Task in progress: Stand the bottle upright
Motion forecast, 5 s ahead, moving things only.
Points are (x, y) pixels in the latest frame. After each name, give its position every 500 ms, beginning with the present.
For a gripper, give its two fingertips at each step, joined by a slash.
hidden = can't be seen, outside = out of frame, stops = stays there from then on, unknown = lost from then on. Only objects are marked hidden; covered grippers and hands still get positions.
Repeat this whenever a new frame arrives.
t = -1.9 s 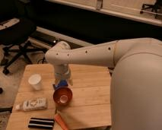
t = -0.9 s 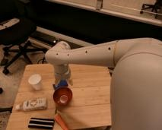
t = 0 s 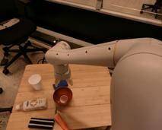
robot's right gripper: (56, 86)/(72, 84) (51, 82)/(66, 77) (33, 86)/(47, 74) (18, 96)/(28, 80) (16, 99)/(26, 82) (16, 98)/(25, 81) (7, 99)/(8, 81) (11, 106)/(9, 90) (9, 115)/(9, 98) (9, 120)/(11, 103) (10, 116)/(13, 99)

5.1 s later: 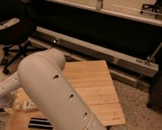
clear plastic bottle with white label: (33, 104) (33, 104) (33, 104) (33, 105) (32, 105) (32, 104) (30, 103) (29, 101) (28, 100) (28, 98) (28, 97)
robot's right gripper: (10, 115)/(13, 99) (12, 117)/(15, 101) (16, 114)/(20, 99) (15, 116)/(18, 100) (15, 115)/(17, 103) (15, 113)/(16, 106) (12, 111)/(14, 104) (9, 107)/(11, 100) (6, 105)/(8, 98) (4, 102)/(6, 95) (4, 100)/(7, 92)

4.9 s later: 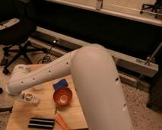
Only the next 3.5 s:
robot's right gripper: (4, 100)/(6, 93) (8, 97)/(11, 90) (10, 96)/(13, 89) (10, 95)/(13, 88) (9, 94)/(13, 86) (7, 96)/(12, 85) (7, 100)/(16, 80) (8, 101)/(17, 81)

